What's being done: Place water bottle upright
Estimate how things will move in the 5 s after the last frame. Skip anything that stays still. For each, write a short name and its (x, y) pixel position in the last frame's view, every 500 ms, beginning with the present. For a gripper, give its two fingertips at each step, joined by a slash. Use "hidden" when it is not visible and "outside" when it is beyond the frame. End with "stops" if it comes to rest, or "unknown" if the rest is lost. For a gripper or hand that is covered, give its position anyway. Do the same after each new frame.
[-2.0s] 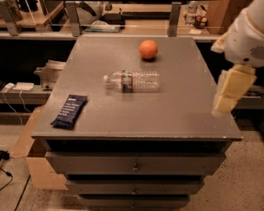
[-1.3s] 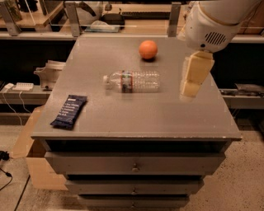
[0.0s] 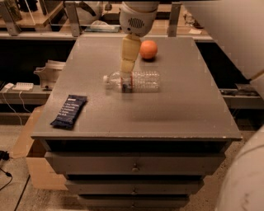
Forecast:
clear plastic water bottle: (133, 81) (133, 81) (133, 81) (133, 81) (133, 82) (133, 82) (134, 76) (134, 68) (132, 58) (127, 56) (124, 57)
robot gripper with yellow fingers: (125, 77)/(128, 28) (113, 86)/(115, 40) (113, 95)/(115, 51) (116, 100)/(117, 58) (120, 96)/(120, 66) (123, 91)/(124, 74) (124, 84)/(124, 68) (123, 73)/(125, 58) (122, 62)/(123, 47) (117, 61)/(118, 46) (115, 61)/(116, 46)

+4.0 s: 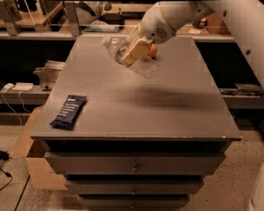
clear plastic water bottle: (132, 58) (127, 56) (124, 57) (122, 58) (125, 56) (126, 60) (127, 63) (128, 64) (130, 64) (130, 63) (130, 61)
robot gripper with yellow fingers: (122, 62)/(123, 47) (117, 61)/(118, 46) (115, 61)/(116, 46) (115, 60)/(116, 46) (118, 57)/(120, 44) (119, 60)/(121, 47) (120, 63)/(122, 50) (122, 64)/(124, 51) (124, 64)/(125, 51) (123, 63)/(125, 50) (124, 66)/(127, 50)

